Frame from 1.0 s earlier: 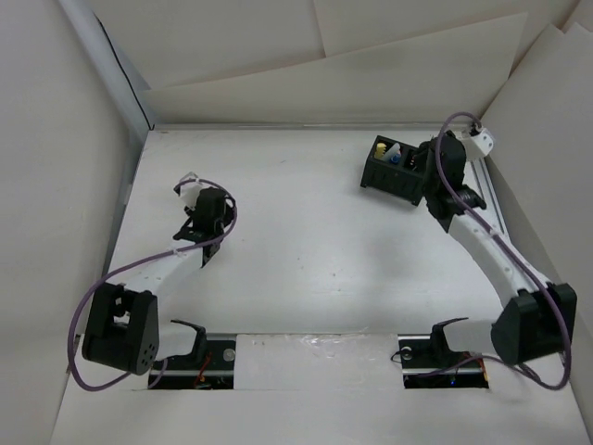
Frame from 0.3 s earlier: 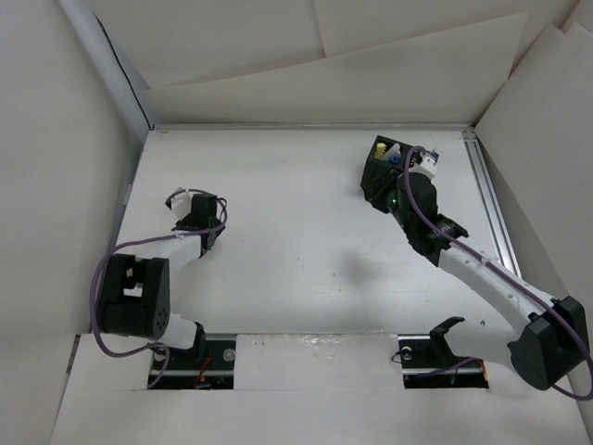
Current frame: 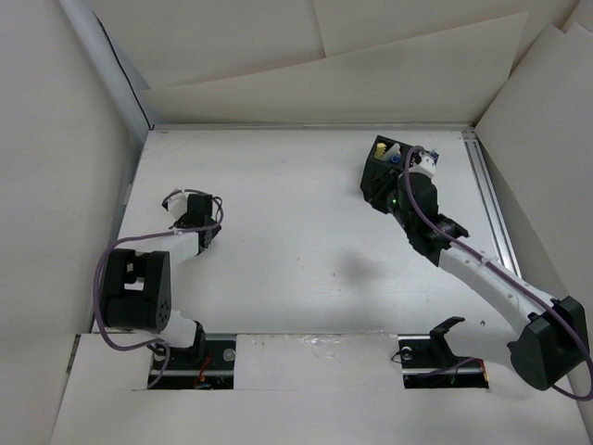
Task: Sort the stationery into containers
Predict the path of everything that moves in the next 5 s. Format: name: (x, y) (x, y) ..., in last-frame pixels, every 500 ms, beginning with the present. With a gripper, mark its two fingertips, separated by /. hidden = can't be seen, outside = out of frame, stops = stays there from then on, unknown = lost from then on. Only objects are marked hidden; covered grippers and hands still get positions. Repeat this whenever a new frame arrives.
dark grey pen: hidden hidden hidden hidden (287, 207) (305, 218) (314, 222) (329, 210) (401, 158) (421, 160) hidden
robot's left gripper: (204, 235)/(210, 228) (207, 228)/(209, 226) (209, 229)/(211, 227) (229, 218)/(231, 217) (283, 219)/(286, 219) (301, 226)/(303, 226) (308, 231)/(310, 231) (300, 227)/(318, 232) (293, 217)/(312, 225) (287, 216)/(308, 224) (284, 216)/(305, 222)
robot's right gripper: (363, 184)/(368, 187) (369, 183)/(375, 186) (372, 182)/(378, 186) (355, 187)/(371, 195) (320, 195)/(339, 202) (305, 195)/(322, 202) (309, 197)/(310, 197) (318, 191)/(318, 191) (423, 133)/(424, 134) (456, 129)/(457, 130) (430, 128)/(448, 147)

